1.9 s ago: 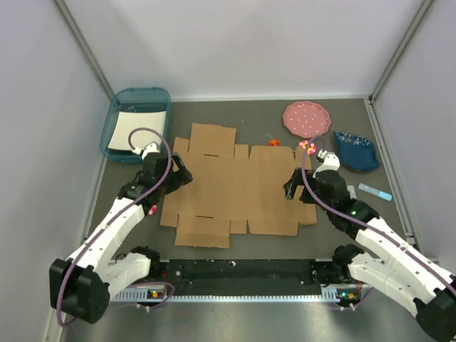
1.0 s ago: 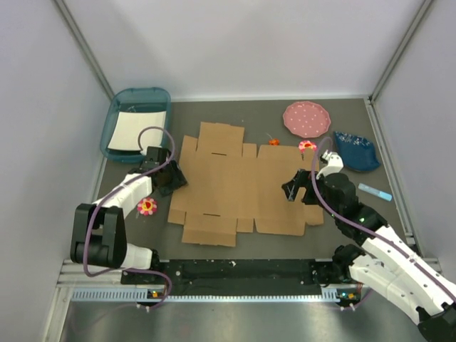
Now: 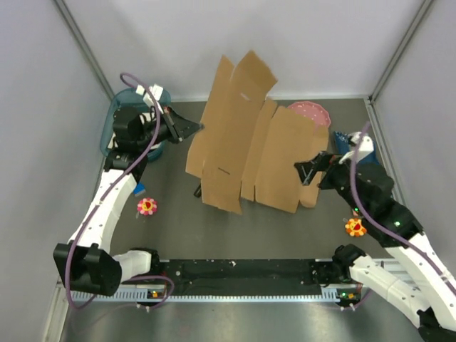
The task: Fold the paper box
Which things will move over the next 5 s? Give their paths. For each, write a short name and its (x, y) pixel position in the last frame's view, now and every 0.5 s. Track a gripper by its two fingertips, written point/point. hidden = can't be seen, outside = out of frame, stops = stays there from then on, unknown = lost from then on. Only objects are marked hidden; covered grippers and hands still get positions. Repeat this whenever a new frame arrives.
brown cardboard box: (254, 143) (276, 127) (276, 155) (270, 194) (270, 195) (270, 195) (271, 195) (253, 146) (269, 157) (270, 172) (259, 191)
robot's left gripper: (202, 125)/(202, 125) (212, 108)/(212, 108) (217, 98)/(217, 98) (227, 124)/(233, 116) (202, 177)/(219, 166) (185, 206)/(198, 193) (205, 203)/(206, 202) (199, 142)/(199, 142) (213, 130)/(213, 130) (220, 136)/(220, 136) (220, 133)/(220, 133)
robot's right gripper: (297, 162)/(321, 161) (339, 148)/(366, 146) (352, 155)/(380, 151) (329, 160)/(357, 156) (311, 165)/(338, 161) (303, 170)/(328, 166) (301, 171)/(325, 168) (309, 163)/(334, 160) (315, 161)/(340, 157) (311, 165)/(335, 160) (297, 168)/(321, 164)

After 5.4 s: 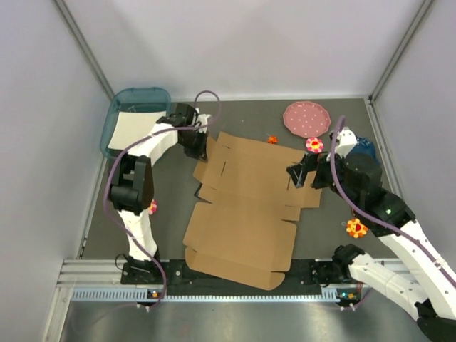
brown cardboard box: (249, 209) (252, 221) (256, 218) (257, 217) (255, 219) (253, 219) (243, 218) (238, 218) (238, 220) (239, 221) (243, 220)
black marker with pink cap: (204, 185) (202, 184) (200, 182) hidden hidden hidden hidden hidden hidden hidden (202, 174)
robot's left gripper: (206, 161)/(206, 161) (205, 178)/(205, 178) (208, 170)/(208, 170) (209, 170)/(209, 170) (210, 172)/(210, 172) (208, 172)/(208, 172) (205, 173)/(206, 173) (195, 152)/(213, 153) (216, 137)/(226, 140) (214, 128)/(224, 133) (221, 133)/(228, 137)
robot's right gripper: (288, 167)/(312, 163) (281, 163)/(303, 161) (261, 149)/(282, 142) (258, 138)/(271, 130) (254, 145)/(265, 138) (250, 152)/(258, 147) (251, 154)/(251, 153) (256, 150)/(256, 150) (253, 155)/(253, 155) stops

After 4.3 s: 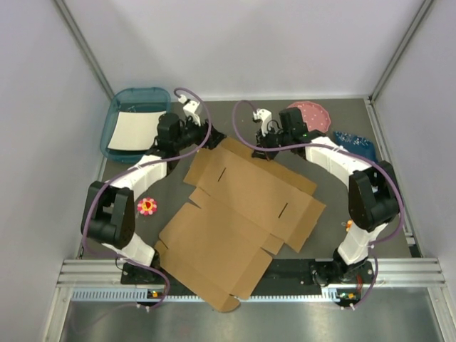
brown cardboard box: (237, 222) (241, 221) (243, 224) (242, 229) (240, 226) (238, 223) (238, 222) (242, 224) (245, 225) (247, 227) (248, 228)
robot's left gripper: (215, 129)/(225, 134) (218, 133)/(227, 138) (230, 138)/(231, 139) (234, 155)/(234, 155) (219, 145)/(232, 150) (195, 183)/(209, 182) (186, 194)/(201, 190) (193, 193)/(202, 190) (207, 196)/(207, 196) (214, 201)/(214, 201) (213, 198)/(226, 203)

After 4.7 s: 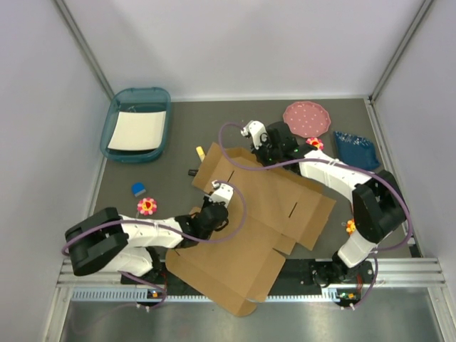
brown cardboard box: (247, 227) (248, 229) (250, 230) (252, 229) (256, 215) (259, 201) (260, 204) (261, 213) (261, 215) (261, 217) (259, 219)
robot's left gripper: (216, 203)/(220, 204) (213, 189)/(228, 194) (178, 177)/(203, 173) (181, 168)/(202, 165) (185, 167)/(206, 165) (185, 162)/(205, 158) (187, 161)/(206, 157) (192, 159)/(212, 158) (195, 156)/(212, 157) (215, 160)/(216, 160) (223, 168)/(223, 168)
robot's right gripper: (257, 160)/(257, 160) (256, 161)/(256, 161) (256, 164)/(256, 164) (258, 163)/(258, 163) (265, 156)/(265, 156) (268, 146)/(268, 146) (261, 160)/(261, 160) stops

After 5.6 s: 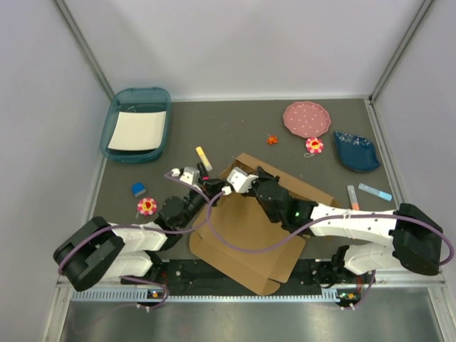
robot's left gripper: (226, 178)/(227, 179) (223, 183)/(226, 184) (227, 188)/(228, 188) (222, 188)/(231, 192) (209, 184)/(219, 188) (202, 191)/(212, 191) (213, 186)/(225, 188) (220, 188)/(235, 193) (227, 178)/(241, 183) (236, 177)/(236, 177) (236, 176)/(236, 176)
robot's right gripper: (257, 168)/(257, 168) (254, 176)/(254, 176) (253, 177)/(253, 177) (253, 178)/(253, 178) stops

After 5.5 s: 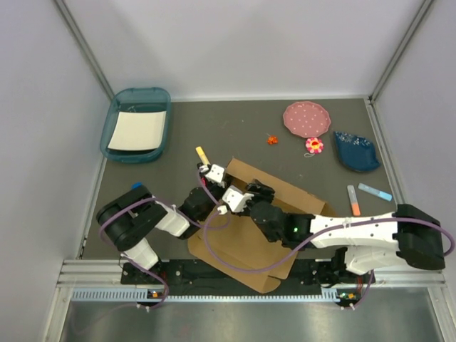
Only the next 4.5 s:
brown cardboard box: (257, 224) (258, 215) (258, 213) (255, 217) stops
robot's left gripper: (231, 174)/(231, 174) (227, 169)/(227, 169) (221, 168)/(221, 168) (222, 174)/(222, 174) (220, 177)/(220, 177) (218, 179)/(218, 179) (217, 177)/(217, 177) (218, 178)/(218, 178) (214, 182)/(214, 182) (213, 182)/(213, 182)
robot's right gripper: (246, 192)/(254, 181) (254, 201)/(264, 185) (299, 155)/(322, 150) (304, 161)/(327, 161) (311, 161)/(331, 165) (304, 171)/(323, 168) (300, 168)/(314, 164) (301, 168)/(302, 168) (289, 169)/(289, 169) (290, 175)/(305, 178)

